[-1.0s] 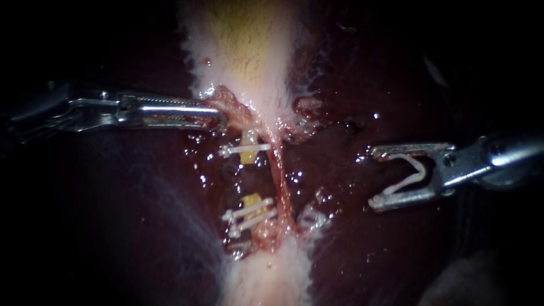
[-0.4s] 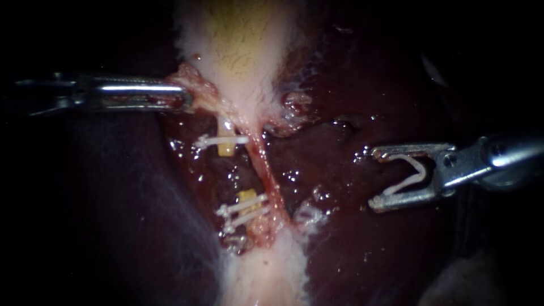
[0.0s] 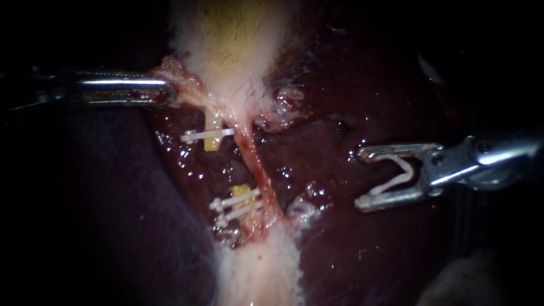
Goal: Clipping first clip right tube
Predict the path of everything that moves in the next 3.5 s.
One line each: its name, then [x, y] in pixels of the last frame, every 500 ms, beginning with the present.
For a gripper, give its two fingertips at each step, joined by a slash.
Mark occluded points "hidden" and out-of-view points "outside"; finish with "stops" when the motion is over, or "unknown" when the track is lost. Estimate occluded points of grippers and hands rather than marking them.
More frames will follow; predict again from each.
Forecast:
white surgical clip: [393, 174] [321, 183] [274, 199] [261, 217] [258, 239] [257, 253] [256, 250] [254, 237]
gallbladder with tubes: [235, 65] [235, 66] [235, 67] [235, 69] [234, 75] [234, 81] [234, 81] [234, 76]
right gripper: [359, 153]/[356, 205] [296, 163]/[286, 208] [253, 182]/[241, 222] [242, 201]/[227, 243] [231, 228]/[229, 269] [228, 239]/[229, 288] [228, 240]/[225, 280] [222, 235]/[221, 249]

